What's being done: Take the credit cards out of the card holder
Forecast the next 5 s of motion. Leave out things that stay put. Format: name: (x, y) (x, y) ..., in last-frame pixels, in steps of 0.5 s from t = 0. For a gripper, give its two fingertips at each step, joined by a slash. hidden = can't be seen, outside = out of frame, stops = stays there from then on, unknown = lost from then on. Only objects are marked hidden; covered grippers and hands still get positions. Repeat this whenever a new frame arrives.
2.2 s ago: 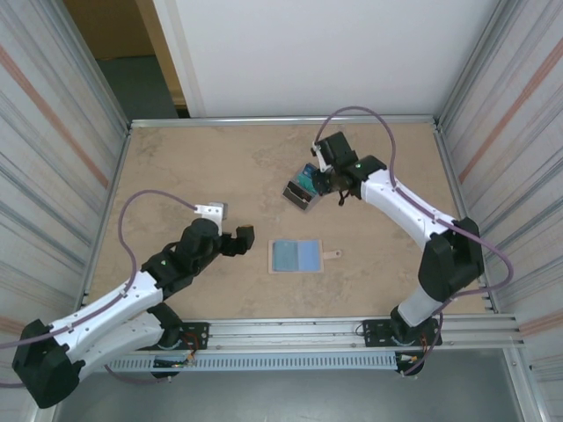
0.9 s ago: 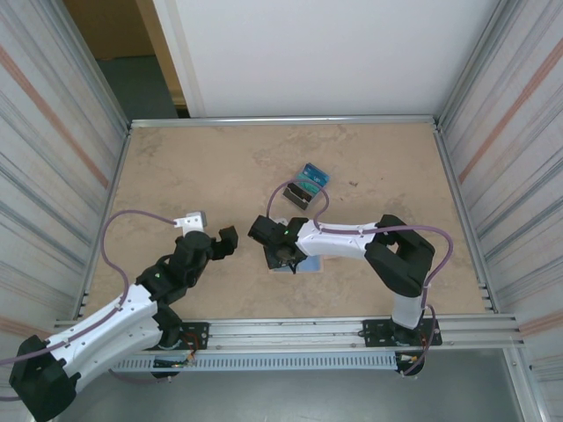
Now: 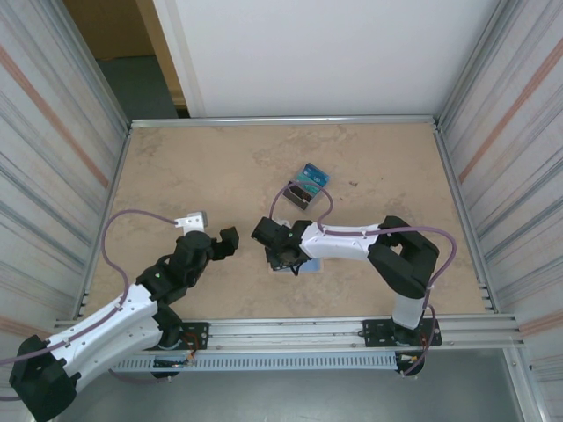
robot's left gripper: (200, 231)/(230, 226) (202, 227)/(233, 224) (218, 221)/(249, 223) (246, 226)/(276, 236) (248, 233)/(276, 244) (249, 237)/(278, 248) stops
robot's right gripper: (277, 260)/(283, 259) (283, 258)/(285, 258) (296, 252)/(296, 252) (315, 251)/(321, 251) (320, 247)/(327, 248) (298, 250)/(303, 251) (296, 251)/(299, 251) stops

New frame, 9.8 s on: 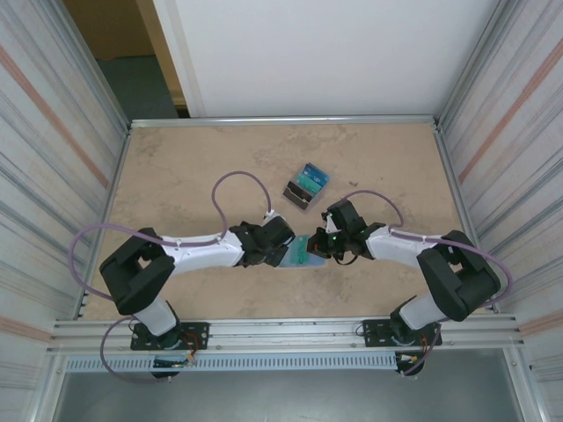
teal credit card: (299, 249) (301, 249) (302, 249) (302, 249) (302, 248) (310, 243) (319, 237) (318, 202) (313, 185) (309, 182) (308, 182)
robot's left gripper: (250, 230)/(277, 245) (265, 224)/(290, 241) (267, 227)/(291, 246) (268, 227)/(292, 246) (268, 228)/(292, 246) (264, 229)/(289, 246) (256, 226)/(279, 246) (251, 217)/(278, 235) (226, 223)/(257, 235) (217, 224)/(249, 233) (215, 226)/(247, 235)
robot's right gripper: (307, 249)/(307, 249) (308, 249)/(309, 249) (310, 248)/(311, 248) (309, 248)/(311, 249) (307, 247)/(307, 247) (315, 248)/(315, 248) (321, 233)/(321, 233) (317, 195)/(318, 195) (315, 179)/(315, 179) (310, 176)/(310, 176) (309, 178)/(309, 178)

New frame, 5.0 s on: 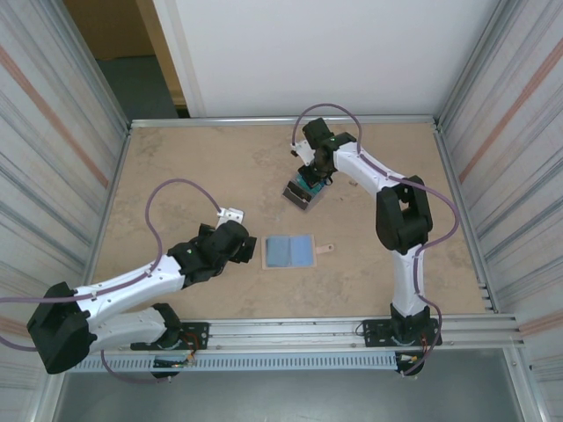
robot's left gripper: (215, 226)/(247, 235) (215, 226)/(247, 235) (215, 226)/(247, 234) (188, 232)/(220, 226) (182, 239)/(212, 229) (185, 241)/(215, 232) (185, 241)/(215, 232) (186, 240)/(217, 233) (195, 233)/(225, 228) (215, 227)/(246, 228) (232, 227)/(263, 234)
robot's right gripper: (309, 178)/(309, 178) (309, 181)/(312, 178) (323, 168)/(328, 166) (301, 219)/(311, 216) (273, 254)/(288, 250) (266, 258)/(282, 253) (268, 257)/(281, 254) (275, 255)/(280, 254) (281, 251)/(288, 250) (297, 250)/(305, 249) (312, 249)/(320, 248)

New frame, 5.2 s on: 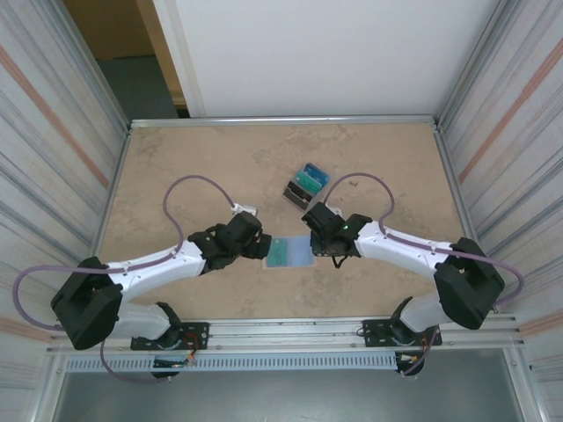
robot's right gripper: (318, 245)/(326, 245) (322, 237)/(330, 238) (296, 240)/(303, 240) (286, 244)/(290, 244) (285, 248)/(288, 249) stops

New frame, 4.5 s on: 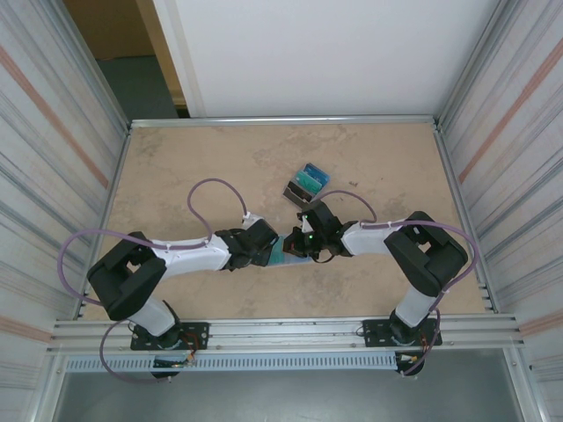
teal credit card: (275, 251) (279, 250) (282, 250) (284, 250) (286, 249) (287, 248) (286, 247) (286, 247) (288, 247) (303, 243) (315, 227)
robot's left gripper: (234, 237)/(263, 246) (234, 237)/(264, 246) (235, 237)/(264, 246) (236, 233)/(264, 244) (251, 227)/(278, 242) (251, 229)/(277, 244) (252, 229)/(278, 245) (252, 229)/(278, 245) (251, 227)/(278, 242) (238, 225)/(268, 235) (236, 228)/(266, 238)
robot's right gripper: (282, 250)/(282, 250) (286, 250)/(286, 250) (291, 249)/(291, 250) (294, 250)/(295, 250) (295, 250)/(296, 250) (298, 246)/(298, 246) (290, 242)/(293, 244) (288, 244)/(289, 244) (292, 245)/(292, 245) (303, 244)/(304, 244) (319, 216)/(319, 216)

